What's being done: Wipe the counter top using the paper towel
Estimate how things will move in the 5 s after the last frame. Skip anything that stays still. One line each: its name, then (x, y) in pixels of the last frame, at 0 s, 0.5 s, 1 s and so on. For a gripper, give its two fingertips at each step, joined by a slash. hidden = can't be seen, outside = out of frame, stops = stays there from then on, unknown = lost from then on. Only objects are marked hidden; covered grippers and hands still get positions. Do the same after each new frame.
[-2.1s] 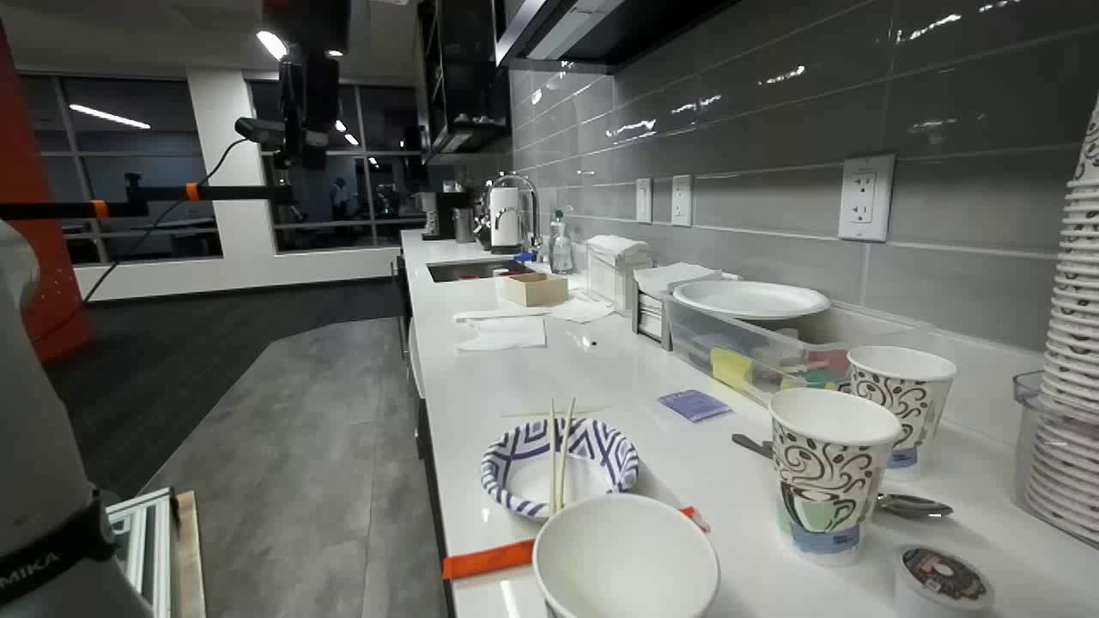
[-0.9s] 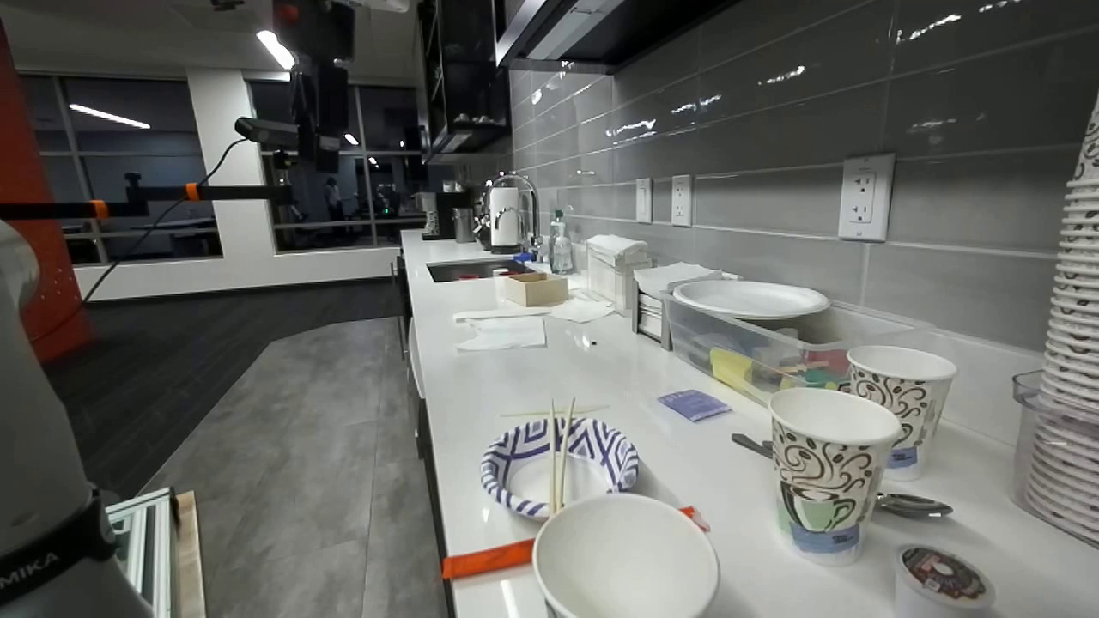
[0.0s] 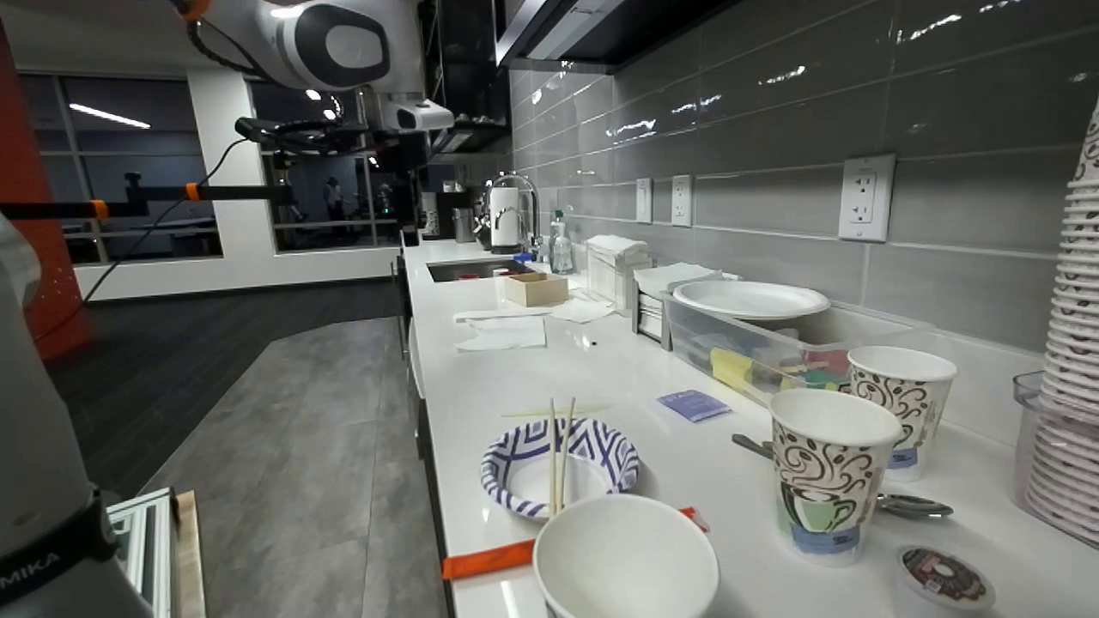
white paper towel: (503, 333) (503, 333) (503, 333) (503, 333) (503, 333) (503, 333) (502, 330) (513, 322) (539, 299) (557, 289) (567, 297)
gripper: (414, 245)/(417, 229) (441, 268)/(445, 254) (445, 270)/(447, 256) (461, 277)/(459, 265) (497, 299)/(491, 287) (516, 321)/(509, 310) (521, 328)/(519, 324) (524, 309)/(524, 309) (550, 272)/(550, 272) (564, 265)/(564, 265) (571, 273)/(571, 272)

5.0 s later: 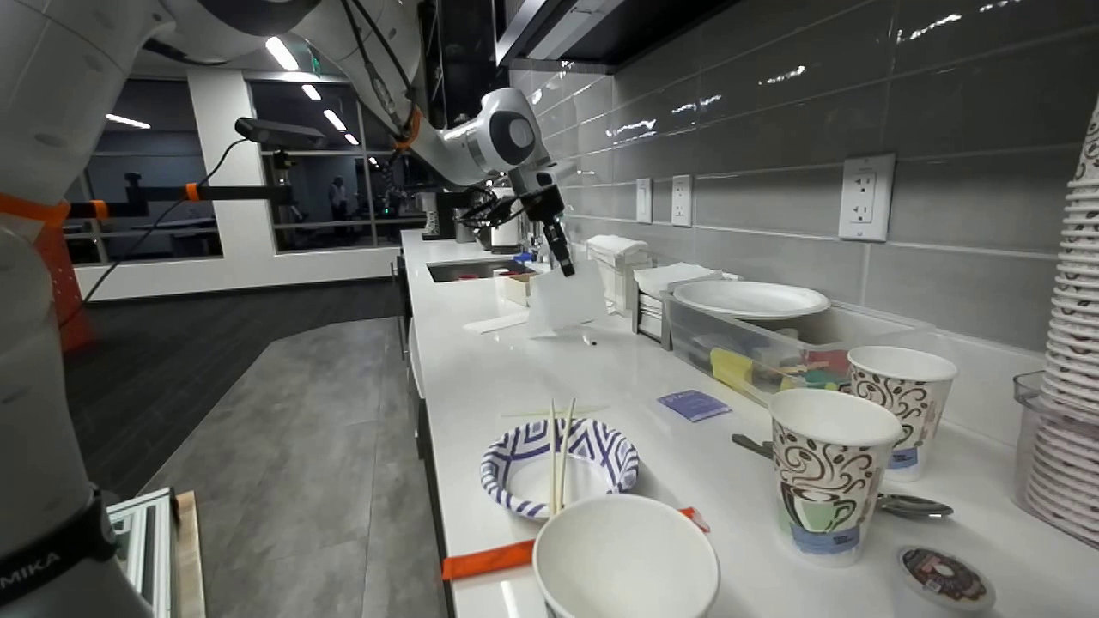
white paper towel: (567, 297) (576, 315) (579, 326) (572, 326) (580, 330) (590, 333) (602, 338) (619, 347) (631, 354) (643, 360) (644, 368)
gripper: (571, 273)/(571, 272) (583, 302)/(583, 302) (584, 322)/(584, 322) (584, 334)/(584, 334) (595, 339)/(595, 339) (606, 345)/(606, 345) (619, 350)/(619, 350) (648, 371)/(648, 371) (675, 396)/(675, 396) (671, 371)/(671, 371) (668, 358)/(668, 358)

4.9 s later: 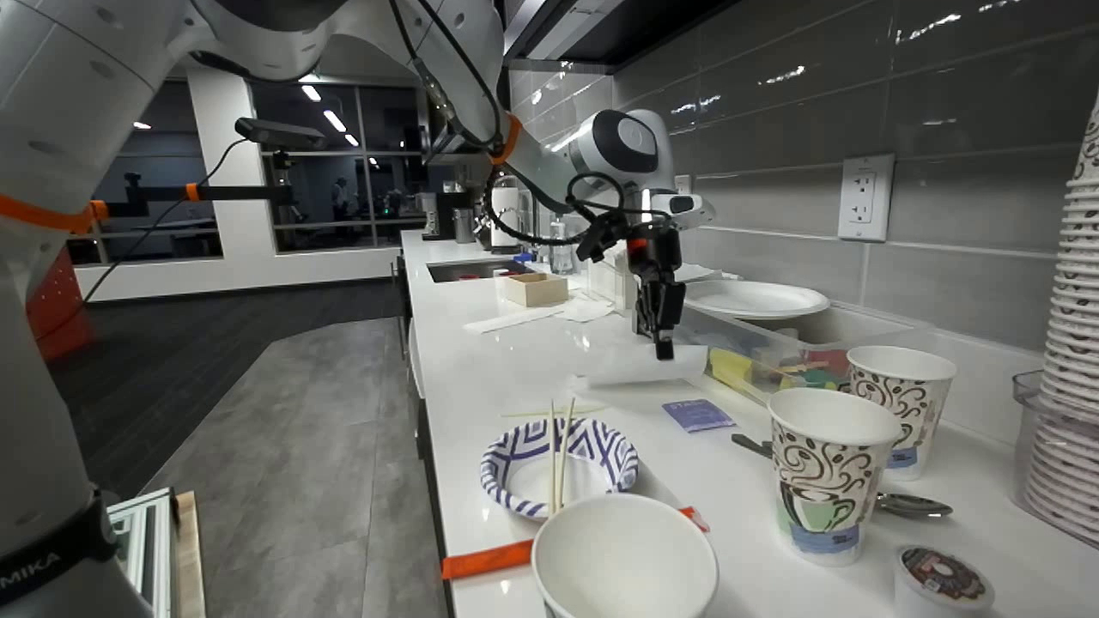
white paper towel: (640, 366) (652, 373) (651, 373) (654, 380) (625, 367) (586, 354) (587, 357) (592, 353) (587, 347) (598, 335) (597, 330)
gripper: (667, 359)/(667, 359) (687, 351)/(687, 351) (684, 353)/(684, 353) (689, 365)/(689, 365) (650, 355)/(650, 355) (613, 353)/(613, 352) (620, 361)/(620, 361) (629, 362)/(628, 362) (620, 356)/(619, 356) (628, 345)/(628, 345) (629, 342)/(629, 342)

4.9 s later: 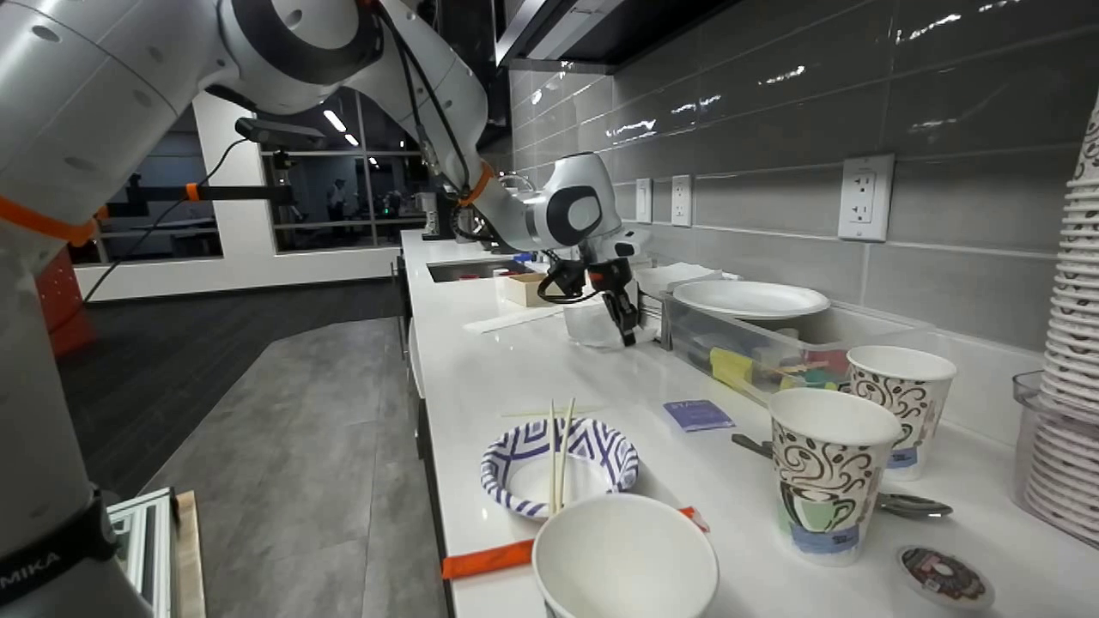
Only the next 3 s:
white paper towel: (601, 328) (587, 334) (564, 338) (533, 304) (506, 286) (504, 302) (513, 311)
gripper: (630, 343)/(630, 343) (614, 343)/(613, 343) (589, 339)/(589, 339) (549, 273)/(549, 273) (514, 256)/(514, 256) (516, 283)/(513, 281) (566, 267)/(550, 263)

